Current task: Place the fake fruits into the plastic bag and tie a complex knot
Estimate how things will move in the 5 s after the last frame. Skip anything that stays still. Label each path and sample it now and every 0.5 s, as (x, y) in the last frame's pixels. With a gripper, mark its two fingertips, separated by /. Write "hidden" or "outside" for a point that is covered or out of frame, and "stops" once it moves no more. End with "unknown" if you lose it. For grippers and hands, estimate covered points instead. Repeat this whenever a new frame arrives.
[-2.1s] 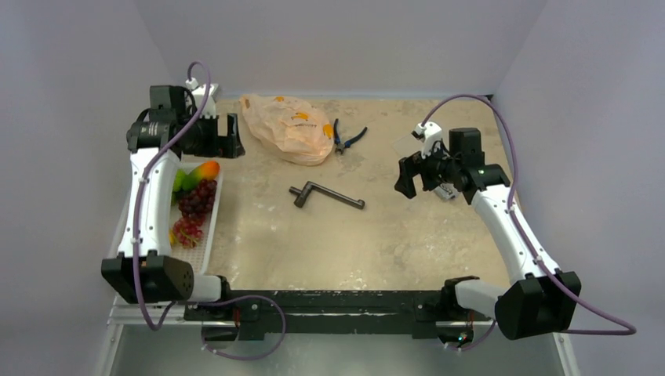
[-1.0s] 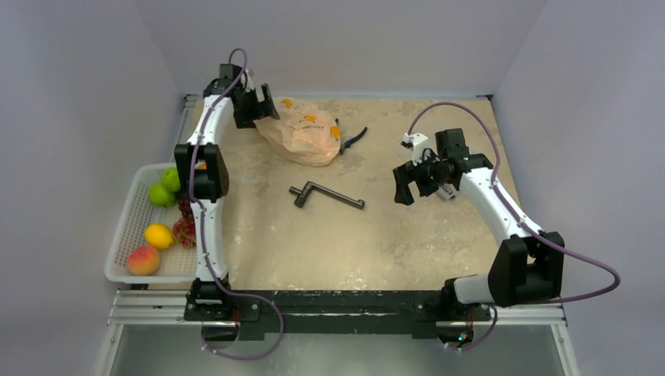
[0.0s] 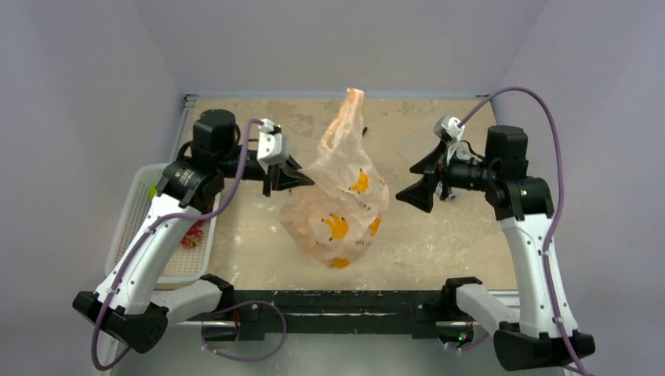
peach-coloured plastic bag with banana print: (337, 194) (351, 209) (359, 213) (356, 209) (362, 205) (370, 203) (354, 220) (350, 211) stops
robot's left gripper: (315, 179)/(315, 181) (332, 206)/(332, 207) (344, 216)/(343, 221) (314, 205)/(316, 237) (335, 172)/(337, 211) (357, 206)/(354, 216) (338, 263)/(338, 264) (342, 243)/(342, 244) (344, 242)/(344, 245) (346, 239)/(346, 241) (346, 236)/(346, 239)
robot's right gripper: (397, 194)/(410, 169) (388, 215)/(395, 186) (377, 207)/(378, 206) (393, 201)/(393, 200) (394, 184)/(395, 182) (395, 188)/(395, 186) (392, 212)/(396, 182) (403, 210)/(420, 170) (376, 204)/(393, 179) (389, 222)/(405, 198) (399, 221)/(414, 197)

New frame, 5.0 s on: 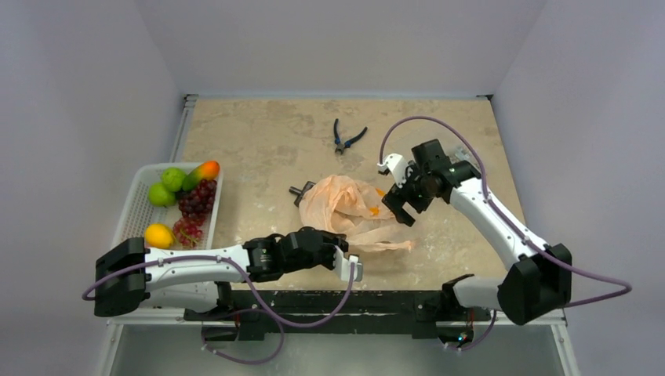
peach-coloured plastic bag with banana print: (350, 215) (359, 218) (365, 224) (366, 230) (368, 235) (371, 219) (374, 207) (375, 218) (376, 229) (372, 231) (363, 228)
robot's left gripper: (346, 236)/(346, 239) (348, 230)/(347, 243) (322, 198)/(328, 238) (366, 200)/(352, 233) (383, 209)/(373, 222) (369, 180)/(370, 181) (359, 168)/(360, 169) (357, 175)/(357, 175) (372, 188)/(372, 189) (328, 153)/(341, 174) (336, 175)/(343, 210)
robot's right gripper: (399, 220)/(415, 195) (388, 201)/(389, 200) (390, 196)/(390, 195) (397, 206)/(410, 192) (411, 207)/(430, 192) (407, 195)/(426, 180) (411, 200)/(417, 195) (408, 207)/(424, 184) (365, 205)/(372, 174) (365, 189)/(366, 188) (362, 182)/(362, 182)

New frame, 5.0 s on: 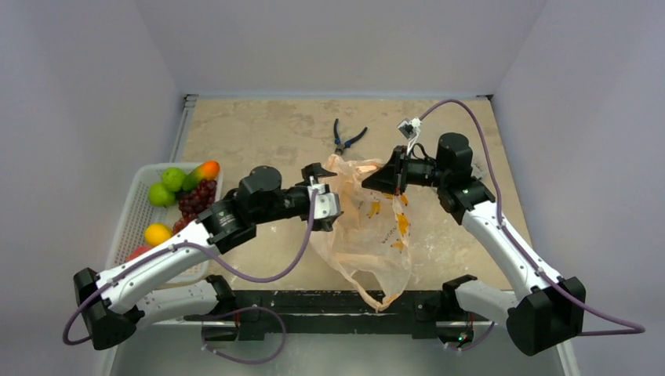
peach-coloured plastic bag with banana print: (363, 227) (362, 241) (363, 241) (365, 240) (367, 240) (373, 238) (367, 245) (359, 253) (350, 253) (359, 231) (353, 234)
robot's left gripper: (336, 175)/(343, 210) (347, 187)/(347, 190) (321, 185)/(325, 203) (347, 179)/(361, 215) (354, 183)/(357, 189) (335, 181)/(335, 182) (349, 183)/(349, 184) (353, 186)/(353, 187) (330, 161)/(339, 181) (336, 179)/(352, 210) (341, 177)/(341, 178)
robot's right gripper: (362, 182)/(362, 182) (363, 194)/(363, 194) (370, 199)/(370, 199) (366, 193)/(366, 193) (367, 194)/(367, 193) (378, 199)/(378, 198) (369, 211)/(379, 180) (351, 214)/(353, 198) (357, 207)/(357, 206) (364, 194)/(365, 193) (368, 207)/(368, 207)

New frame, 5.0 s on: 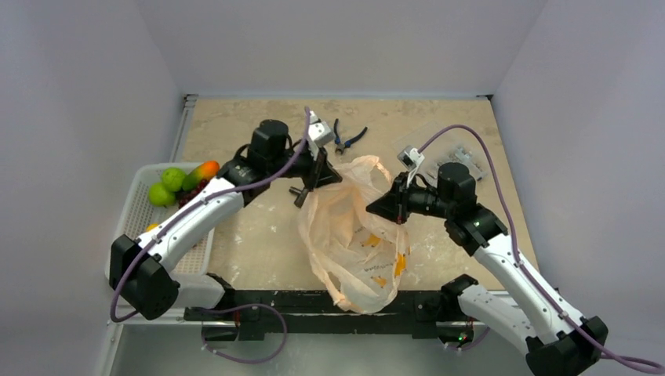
peach-coloured plastic bag with banana print: (353, 234) (341, 239) (331, 245) (322, 242) (321, 240) (327, 230) (323, 235) (329, 234) (333, 229) stops
robot's left gripper: (342, 178)/(343, 179) (345, 191)/(345, 192) (346, 181)/(348, 189) (333, 218)/(332, 223) (314, 234)/(313, 237) (306, 221)/(304, 229) (342, 227)/(340, 239) (336, 183)/(340, 219) (234, 144)/(261, 164) (155, 223)/(189, 230) (164, 218)/(191, 229)
robot's right gripper: (367, 207)/(368, 206) (360, 217)/(374, 195) (358, 216)/(359, 215) (348, 215)/(349, 214) (361, 204)/(361, 204) (369, 208)/(369, 207) (359, 209)/(359, 209) (370, 215)/(370, 215) (375, 208)/(375, 207) stops

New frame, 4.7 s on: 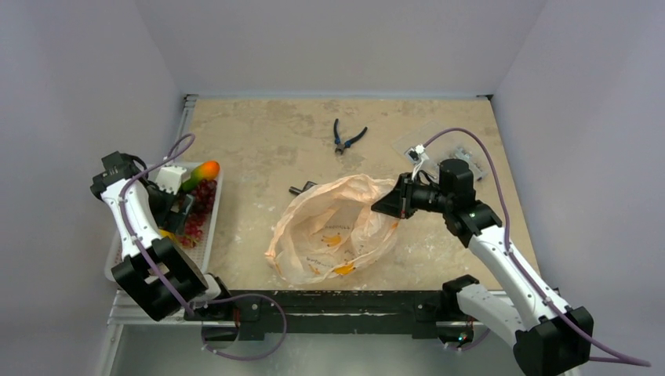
bunch of light red grapes: (188, 232) (188, 232) (188, 230) (180, 226) (191, 216) (282, 204) (324, 213) (330, 219) stops
green and orange mango: (202, 175) (202, 175) (201, 173) (201, 171) (201, 173) hidden (198, 187) stops
bunch of dark purple grapes: (197, 198) (197, 198) (198, 197) (197, 196) (194, 203) (193, 209) stops
robot's left gripper: (153, 223)/(183, 233) (169, 219)/(195, 228) (179, 226)/(199, 232) (181, 225)/(184, 226) (169, 202)/(172, 203) (272, 189)/(273, 193) (329, 207)/(329, 211) (333, 192)/(336, 219) (203, 135)/(235, 147) (147, 162)/(183, 160) (154, 174)/(185, 170)

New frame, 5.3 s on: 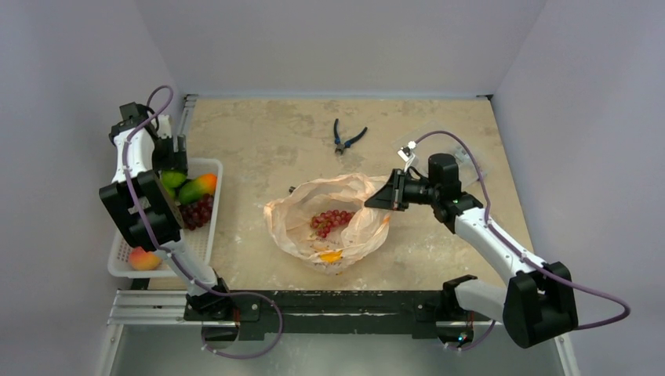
round green fruit: (173, 177) (175, 166) (234, 175) (331, 218) (335, 238) stops
robot's left gripper: (160, 176)/(187, 173) (164, 172)/(183, 170) (242, 139)/(259, 152) (326, 218)/(327, 239) (335, 205)/(337, 238) (262, 126)/(288, 153) (169, 172)/(199, 182) (174, 159)/(194, 177) (185, 164)/(199, 182) (194, 178)/(207, 195) (199, 183)/(209, 193)

